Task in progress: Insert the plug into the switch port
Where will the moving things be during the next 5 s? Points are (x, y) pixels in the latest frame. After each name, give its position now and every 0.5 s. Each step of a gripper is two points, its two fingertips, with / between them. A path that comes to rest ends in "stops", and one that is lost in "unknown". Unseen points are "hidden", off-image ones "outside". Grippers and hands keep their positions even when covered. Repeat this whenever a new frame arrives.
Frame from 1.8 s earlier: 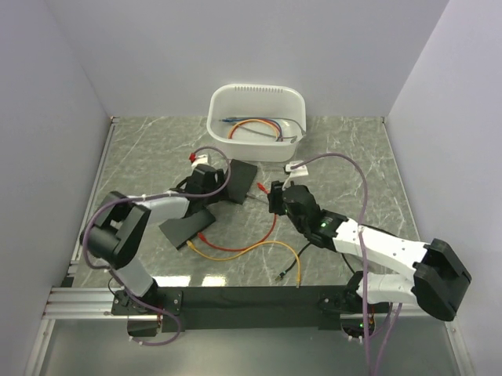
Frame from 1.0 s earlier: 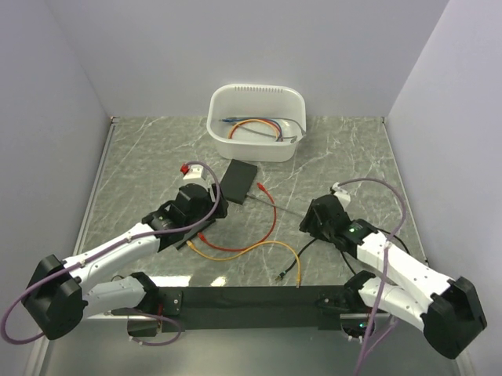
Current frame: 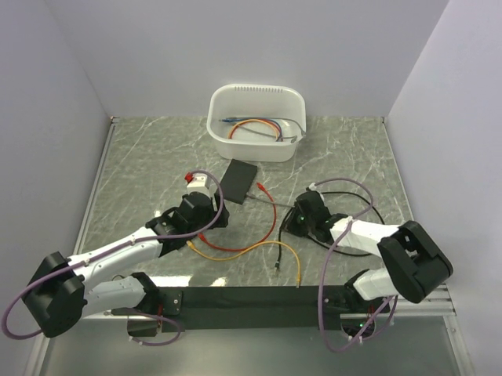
black cable with plugs: (333, 222) (336, 222) (336, 222) (336, 222) (336, 222) (336, 222) (336, 222) (336, 222) (336, 217) (340, 204) (337, 202)
yellow cable: (255, 249) (255, 249) (255, 249) (255, 250) (255, 251) (252, 261) stops
gray cable: (307, 211) (307, 211) (307, 211) (307, 211) (307, 211) (307, 211) (307, 211) (307, 211) (308, 208) (310, 192) (310, 192)
robot's left gripper: (208, 213)/(228, 213) (214, 207)/(232, 208) (233, 217)/(250, 221) (248, 230)/(264, 235) (252, 232)/(268, 237) (249, 229)/(264, 234) (247, 231)/(262, 236) (246, 229)/(261, 233) (239, 225)/(255, 230) (246, 226)/(262, 231) (263, 228)/(281, 235)
robot's right gripper: (283, 230)/(283, 230) (297, 217)/(297, 217) (293, 209)/(298, 211) (286, 225)/(297, 227) (275, 242)/(287, 242) (277, 255)/(289, 256) (285, 253)/(297, 254) (288, 259)/(290, 259) (294, 233)/(294, 233) (287, 206)/(287, 206) (284, 207)/(284, 207)

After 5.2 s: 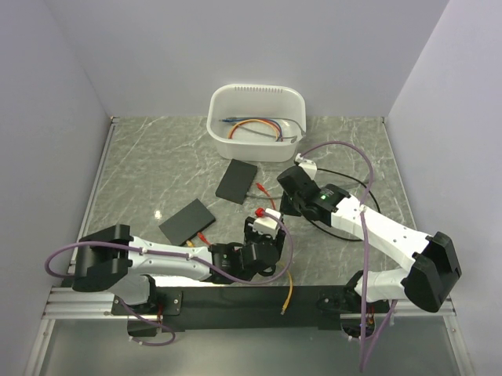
black cable with plugs: (336, 202) (334, 203) (331, 205) (327, 212) (323, 225) (318, 241) (318, 241) (317, 241) (314, 245) (313, 247) (314, 249)
robot's left gripper: (263, 228)/(281, 236) (266, 229)/(277, 233) (268, 231)/(270, 232) (254, 221)/(256, 222) (244, 234)/(245, 235) (237, 240)/(238, 240) (234, 241)/(235, 241) (234, 240)/(234, 241) (231, 239)/(231, 240) stops
robot's right gripper: (284, 207)/(284, 207) (279, 211)/(279, 211) (277, 212)/(277, 212) (269, 206)/(286, 204) (265, 217)/(279, 207) (249, 235)/(260, 220) (240, 243)/(250, 228) (236, 240)/(243, 227) (236, 238)/(239, 232) (235, 241)/(238, 236) (234, 245)/(236, 241)

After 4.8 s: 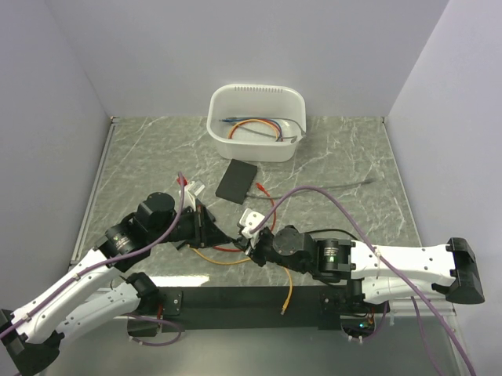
black cable with plugs: (313, 249) (315, 248) (314, 248) (314, 248) (313, 248) (312, 248) (312, 248) (312, 248) (312, 249) (311, 250) (326, 243)
robot's left gripper: (228, 238)/(229, 238) (228, 236)/(228, 236) (228, 237)/(228, 237) (227, 237)/(228, 237) (227, 237)/(228, 237) (227, 237)/(228, 237) (227, 237)/(227, 237) (227, 236)/(227, 236) (227, 236)/(227, 236) (223, 232)/(229, 232) (216, 211)/(235, 209)
robot's right gripper: (235, 244)/(236, 241) (230, 252)/(237, 238) (230, 246)/(235, 235) (230, 245)/(234, 236) (231, 240)/(235, 233) (229, 241)/(233, 234) (230, 240)/(234, 232) (231, 239)/(233, 234) (231, 239)/(233, 235) (234, 234)/(235, 231) (262, 200)/(264, 198)

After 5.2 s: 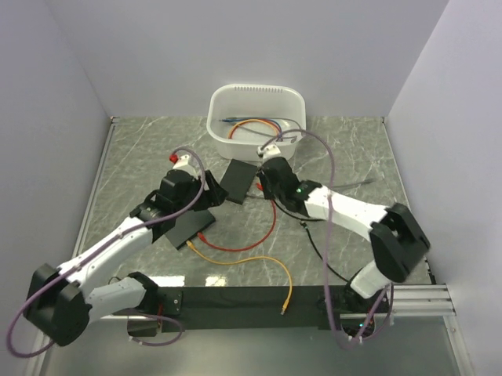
small black network switch: (237, 181) (237, 181) (237, 181) (227, 191) (220, 197) stops
red cable: (249, 229) (249, 229) (249, 229) (243, 238) (239, 244) stops
gray cable: (310, 190) (310, 190) (310, 190) (298, 207) (290, 217) stops
robot's left gripper: (209, 197)/(227, 193) (202, 186)/(217, 180) (210, 175)/(223, 170) (216, 174)/(228, 170) (216, 176)/(228, 172) (212, 176)/(230, 172) (214, 181)/(226, 178) stops
robot's right gripper: (265, 186)/(268, 186) (267, 176)/(269, 175) (264, 181)/(266, 180) (242, 204)/(244, 203) (246, 211)/(248, 210) (247, 211)/(249, 210) (246, 209)/(248, 208) (242, 205)/(244, 204) stops

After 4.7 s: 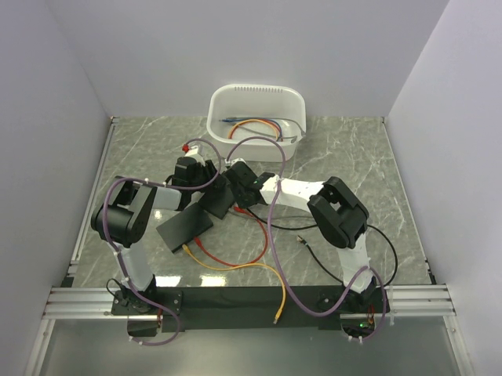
small black network switch: (220, 197) (220, 197) (220, 197) (218, 196) (215, 194) (214, 193) (214, 193) (214, 193) (214, 193) (213, 193) (211, 190)
black cable with plugs: (332, 238) (331, 238) (331, 239) (329, 238) (326, 237) (325, 237) (325, 237) (324, 236) (323, 236) (323, 236) (318, 236)
gray cable: (290, 217) (290, 217) (290, 217) (287, 217) (284, 216) (282, 216) (282, 216) (282, 216) (281, 217) (280, 218) (276, 219)
robot's left gripper: (216, 181)/(225, 179) (216, 181)/(225, 179) (216, 180)/(225, 178) (216, 179)/(225, 178) (213, 177)/(224, 175) (213, 175)/(223, 174) (215, 174)/(226, 173) (216, 174)/(227, 174) (216, 174)/(227, 174) (216, 174)/(227, 174) (220, 172)/(231, 171)
robot's right gripper: (243, 204)/(244, 203) (242, 204)/(244, 203) (242, 203)/(244, 202) (240, 201)/(242, 200) (237, 201)/(239, 200) (235, 202)/(236, 201) (234, 201)/(236, 200) (234, 200)/(236, 199) (232, 200)/(234, 199) (233, 200)/(235, 199) (228, 197)/(230, 196)

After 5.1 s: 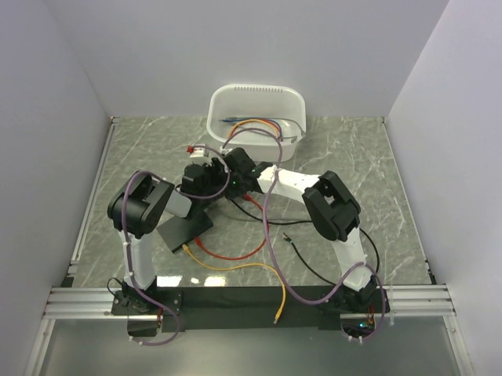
small black network switch: (211, 189) (210, 188) (210, 188) (210, 187) (210, 188) (210, 189) (210, 190) (210, 190) (211, 190) (214, 189) (221, 191)
black cable with plugs: (316, 236) (316, 236) (316, 236) (316, 236) (317, 236) (317, 236) (317, 236) (317, 235) (317, 235) (318, 234) (327, 236)
gray cable: (275, 219) (275, 219) (275, 219) (275, 219) (275, 219) (275, 219) (275, 219) (276, 217) (276, 216) (278, 215) (286, 217)
robot's left gripper: (221, 172)/(232, 171) (217, 173)/(229, 171) (222, 179)/(234, 177) (211, 177)/(223, 173) (200, 179)/(212, 175) (201, 180)/(212, 175) (202, 180)/(213, 176) (207, 176)/(217, 173) (212, 173)/(221, 171) (214, 174)/(224, 173) (222, 176)/(233, 176)
robot's right gripper: (227, 195)/(229, 194) (226, 194)/(229, 193) (228, 198)/(235, 195) (229, 194)/(237, 191) (227, 200)/(235, 197) (230, 203)/(237, 200) (234, 202)/(235, 201) (235, 200)/(236, 199) (236, 199)/(237, 198) (239, 197)/(240, 196) (244, 200)/(246, 199)

